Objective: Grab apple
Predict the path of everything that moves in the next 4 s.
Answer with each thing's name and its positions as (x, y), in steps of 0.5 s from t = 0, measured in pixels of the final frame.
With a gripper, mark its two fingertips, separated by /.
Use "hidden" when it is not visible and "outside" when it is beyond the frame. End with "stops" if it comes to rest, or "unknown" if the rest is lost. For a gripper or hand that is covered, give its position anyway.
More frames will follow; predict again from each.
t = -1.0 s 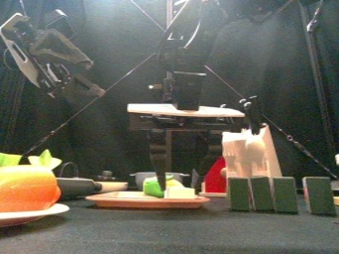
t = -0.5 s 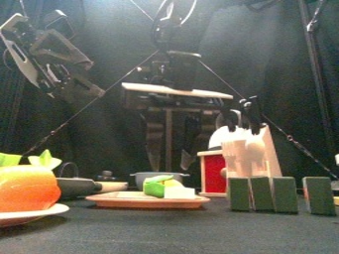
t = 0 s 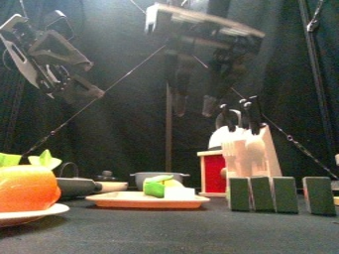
right gripper: (180, 116)/(207, 116) (270, 73)/(293, 70) outside outside outside outside outside outside outside

